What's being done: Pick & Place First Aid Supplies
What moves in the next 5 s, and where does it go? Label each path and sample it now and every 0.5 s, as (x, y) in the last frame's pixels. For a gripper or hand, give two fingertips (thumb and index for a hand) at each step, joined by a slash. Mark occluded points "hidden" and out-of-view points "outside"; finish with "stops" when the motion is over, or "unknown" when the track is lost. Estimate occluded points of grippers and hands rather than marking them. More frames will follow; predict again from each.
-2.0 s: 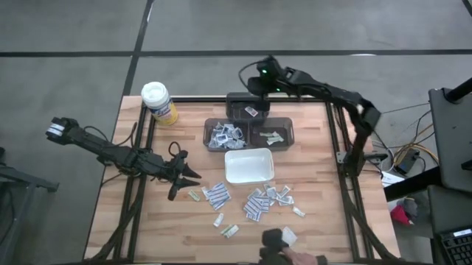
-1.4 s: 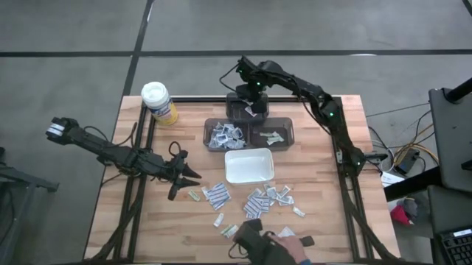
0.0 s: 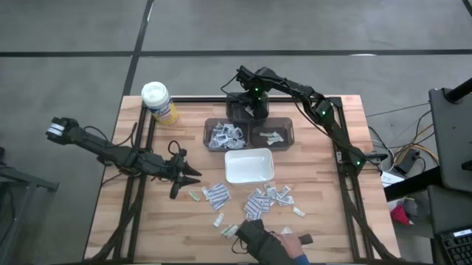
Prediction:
human hand: (272, 240)/(273, 234) (276, 249)/(278, 241) (279, 255)/(281, 246) outside outside outside outside outside outside outside outside
robot's left gripper: (201, 175)/(200, 181) (201, 175)/(200, 181) (201, 176)/(200, 181) (200, 182)/(198, 188) (199, 183)/(197, 189) (199, 185)/(197, 191) stops
robot's right gripper: (252, 109)/(252, 109) (249, 104)/(248, 100) (259, 104)/(258, 99) (273, 129)/(273, 126) (287, 166)/(288, 163) (287, 180)/(288, 175) (286, 187)/(288, 182) (284, 190)/(287, 185) stops

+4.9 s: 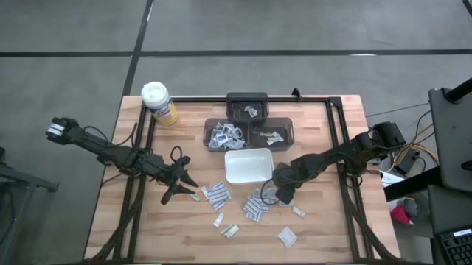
small silver ointment packet: hidden hidden hidden hidden hidden hidden hidden (280, 113) (265, 83) (251, 77) hidden
robot's right gripper: (284, 190)/(288, 185) (285, 190)/(288, 186) (289, 187)/(293, 183) (295, 184)/(296, 182) (297, 182)/(297, 182) (306, 175)/(306, 175) (291, 154)/(291, 154) (286, 110)/(286, 110) (270, 76)/(270, 76) (255, 80)/(255, 80) (249, 100)/(249, 100)

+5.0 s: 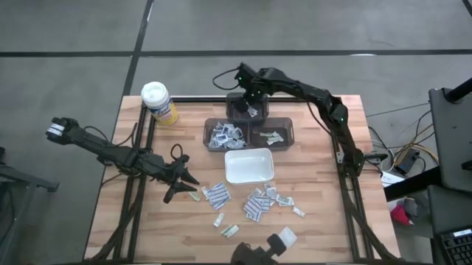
robot's right gripper: (249, 100)/(249, 100) (253, 105)/(253, 105) (254, 108)/(254, 108) (253, 108)/(254, 108) (253, 102)/(255, 100) (263, 116)/(263, 115) (282, 148)/(282, 148) (295, 174)/(295, 174) (288, 188)/(288, 188) (284, 198)/(284, 197) (283, 201)/(283, 196)

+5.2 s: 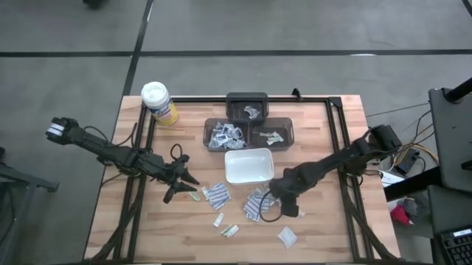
small silver ointment packet: (283, 200) hidden hidden hidden hidden hidden hidden hidden (272, 185) (261, 152) (263, 124)
robot's right gripper: (283, 202)/(283, 197) (281, 200)/(281, 196) (280, 197)/(280, 195) (280, 198)/(281, 194) (281, 198)/(282, 195) (282, 197)/(282, 196) (282, 196)/(282, 196) (283, 195)/(283, 195) (271, 189)/(271, 189) (260, 150)/(260, 150) (264, 116)/(264, 116)

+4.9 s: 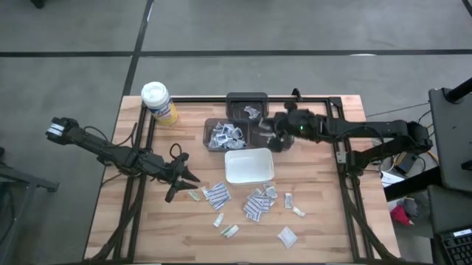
small silver ointment packet: (263, 124) hidden hidden (243, 109) stops
human hand: outside outside (276, 261)/(279, 255) (272, 256)/(275, 249) (269, 254)/(272, 247) (271, 256)/(274, 249) (274, 259)/(277, 252) outside outside outside outside
robot's right gripper: (263, 121)/(263, 121) (255, 104)/(255, 104) (248, 100)/(248, 100) (246, 107)/(246, 107) (246, 109)/(246, 109) (246, 109)/(246, 108) (248, 107)/(248, 105) (255, 119)/(255, 119) (278, 153)/(278, 153) (293, 173)/(293, 173) (294, 181)/(294, 181)

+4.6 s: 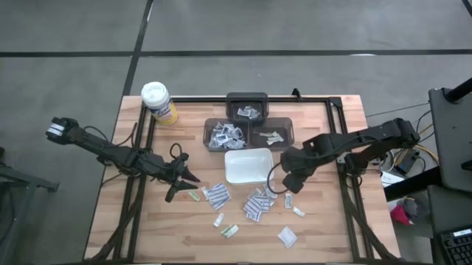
small silver ointment packet: (288, 200) (288, 200) (288, 200) (288, 200) (288, 200) (289, 201) hidden hidden hidden (274, 152) (270, 120)
robot's right gripper: (296, 177)/(296, 177) (294, 183)/(295, 183) (292, 194)/(293, 193) (290, 198)/(295, 196) (290, 200)/(293, 198) (291, 199)/(293, 198) (290, 195)/(290, 195) (289, 189)/(289, 189) (287, 175)/(287, 175) (277, 150)/(277, 150) (273, 117)/(273, 117)

